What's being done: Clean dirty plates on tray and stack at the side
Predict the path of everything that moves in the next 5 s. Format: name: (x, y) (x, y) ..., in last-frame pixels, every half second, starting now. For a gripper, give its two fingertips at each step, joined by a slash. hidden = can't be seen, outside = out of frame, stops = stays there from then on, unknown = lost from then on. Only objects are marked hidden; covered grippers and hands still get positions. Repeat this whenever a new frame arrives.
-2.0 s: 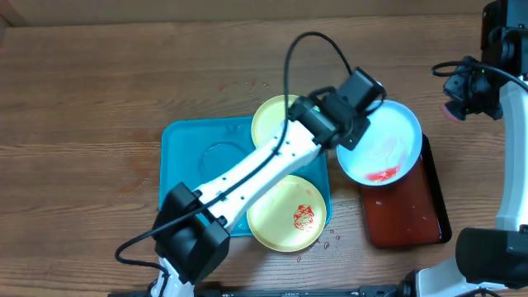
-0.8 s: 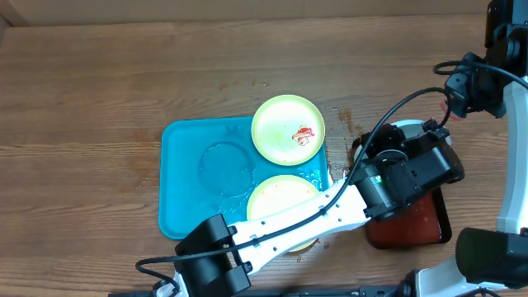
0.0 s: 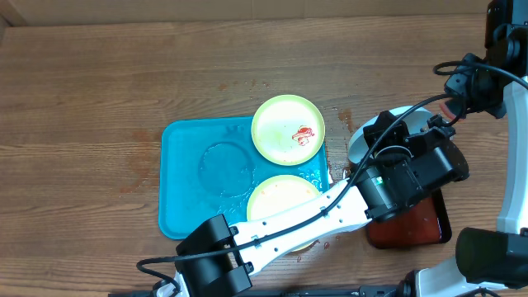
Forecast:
light blue plate: (392, 139) (396, 163) (391, 157) (342, 117) (225, 78) (171, 126) (121, 151) (103, 161) stops
pink and dark sponge: (451, 109) (450, 110) (450, 110) (449, 111) (439, 115) (413, 117) (405, 122) (403, 125) (402, 125) (394, 126) (362, 135)
robot's left gripper: (384, 113)/(385, 114) (386, 135)/(386, 136) (372, 130)/(373, 130) (305, 92)/(305, 92) (183, 83)/(183, 83) (140, 151)/(141, 150) (93, 176)/(93, 176) (88, 200)/(96, 185) (74, 196)/(84, 178) (185, 134)/(204, 128) (238, 148)/(259, 148)
robot's right gripper: (465, 100)/(465, 100) (463, 100)/(463, 100) (463, 100)/(463, 100) (460, 101)/(460, 101) (448, 104)/(449, 104) (419, 107)/(420, 107) (411, 112)/(411, 112) (410, 113)/(410, 113) (410, 113)/(410, 113) (405, 113)/(405, 113) (363, 124)/(363, 124)

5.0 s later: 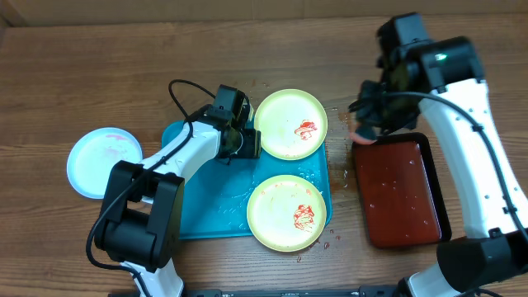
yellow plate: (290, 125) (289, 125) (285, 127) (281, 131) (274, 136) (264, 142) (260, 145) stops
pink and dark sponge: (363, 134) (343, 141) (342, 141) (343, 142) (321, 140) (281, 137) (266, 139) (274, 146) (282, 152) (285, 149) (287, 143)
robot's left gripper: (238, 149)/(259, 149) (243, 127)/(262, 126) (245, 139)/(260, 134) (256, 133)/(257, 133) (222, 157)/(223, 157) (217, 146)/(217, 146) (226, 144)/(226, 144) (226, 146)/(227, 146) stops
robot's right gripper: (366, 123)/(366, 123) (346, 128)/(346, 128) (346, 128)/(346, 128) (346, 129)/(346, 129) (345, 130)/(345, 130) (294, 126)/(294, 126) (253, 158)/(253, 158) (265, 159)/(265, 159) (297, 147)/(297, 147) (251, 160)/(251, 160) (275, 131)/(275, 131)

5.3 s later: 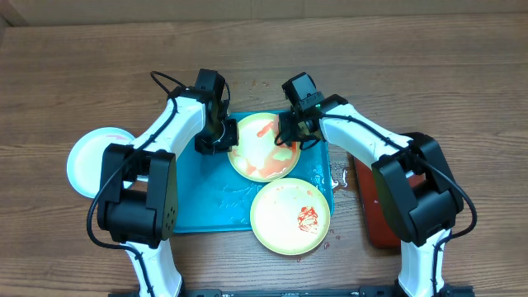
yellow plate: (264, 147) (262, 150) (262, 148) (263, 148) (257, 144) (250, 139) (234, 143) (210, 130) (212, 123) (234, 130) (257, 136)
pink and dark sponge: (288, 139) (261, 162) (257, 137) (286, 142) (318, 149) (350, 157) (378, 182) (388, 192) stops
robot's left gripper: (228, 149)/(228, 149) (227, 150)/(227, 150) (227, 150)/(227, 150) (227, 150)/(227, 150) (227, 151)/(227, 151) (215, 139)/(215, 139) (189, 140)/(189, 140) (170, 130)/(170, 130) (170, 91)/(170, 91) (178, 82)/(178, 83) (221, 116)/(221, 116)
robot's right gripper: (293, 137)/(293, 137) (262, 167)/(262, 167) (263, 138)/(263, 138) (289, 139)/(289, 139) (332, 137)/(332, 137) (359, 143)/(359, 143) (390, 175)/(391, 175) (396, 184)/(396, 185) stops

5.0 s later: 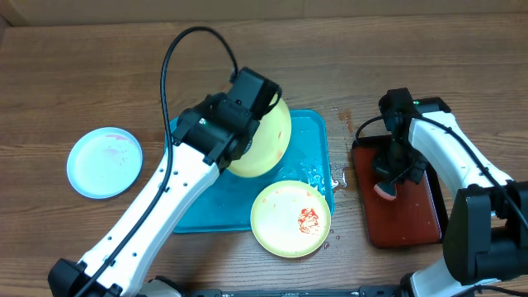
yellow plate: (257, 136) (249, 159) (253, 158) (251, 155) (254, 152) (258, 154) (259, 162) (260, 167) (249, 166) (227, 148) (218, 124)
yellow plate: (290, 219) (292, 222) (297, 231) stops
pink and dark sponge: (385, 191) (374, 179) (316, 153) (267, 159) (273, 158) (274, 143) (268, 144) (278, 142) (337, 140) (372, 166) (374, 182)
robot's left gripper: (221, 116)/(221, 116) (217, 148)/(217, 148) (218, 150)/(218, 150) (215, 148)/(215, 148) (216, 152)/(216, 152) (222, 156)/(222, 156) (223, 160)/(223, 160) (223, 160)/(224, 160) (215, 167)/(215, 167) (180, 131)/(180, 131) (208, 106)/(208, 106)
robot's right gripper: (393, 183)/(393, 183) (388, 175)/(388, 175) (318, 151)/(318, 151) (264, 160)/(264, 160) (276, 152)/(276, 152) (278, 134)/(278, 134) (274, 150)/(275, 150) (293, 137)/(293, 137) (340, 128)/(340, 128) (386, 152)/(386, 152) (383, 178)/(383, 178)

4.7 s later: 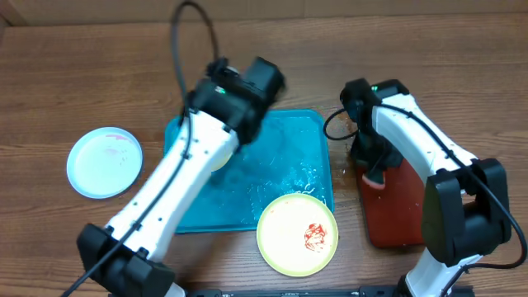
yellow plate: (218, 135) (218, 116) (236, 139) (200, 125) (161, 140) (122, 156) (107, 162) stops
robot's left gripper: (187, 116)/(187, 116) (203, 101)/(203, 101) (206, 120)/(207, 120) (160, 135)/(160, 135) (83, 189)/(83, 188) (84, 203)/(84, 203) (95, 190)/(101, 174) (174, 142)/(194, 139) (250, 181)/(273, 195) (245, 206)/(267, 222) (264, 227)/(271, 231)
robot's right gripper: (382, 170)/(382, 170) (382, 178)/(382, 178) (379, 177)/(379, 177) stops

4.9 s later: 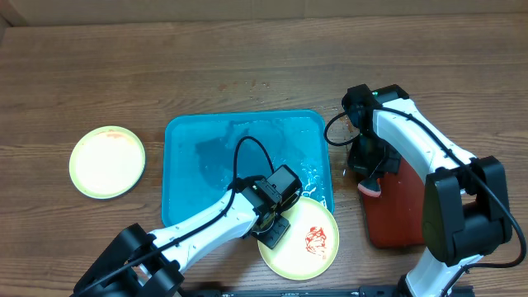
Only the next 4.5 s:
yellow plate: (298, 238) (272, 203) (254, 175) (263, 166) (267, 165) (271, 168) (273, 174) (277, 179) (281, 184) (284, 186)
pink and dark sponge: (370, 187) (369, 186) (356, 179) (301, 157) (271, 168) (291, 175) (285, 181) (287, 188) (293, 194) (288, 179)
robot's left gripper: (257, 224)/(276, 238) (257, 211)/(257, 211) (214, 176)/(215, 176) (231, 166)/(231, 166) (233, 166)/(234, 166) (236, 170)/(236, 170) (237, 173)/(237, 173) (247, 179)/(247, 179) stops
robot's right gripper: (376, 179)/(376, 179) (376, 179)/(376, 179) (370, 175)/(370, 175) (293, 145)/(293, 145) (266, 168)/(266, 168) (302, 181)/(302, 181) (290, 179)/(290, 179) (274, 163)/(274, 163) (308, 180)/(308, 179) (289, 182)/(290, 182)

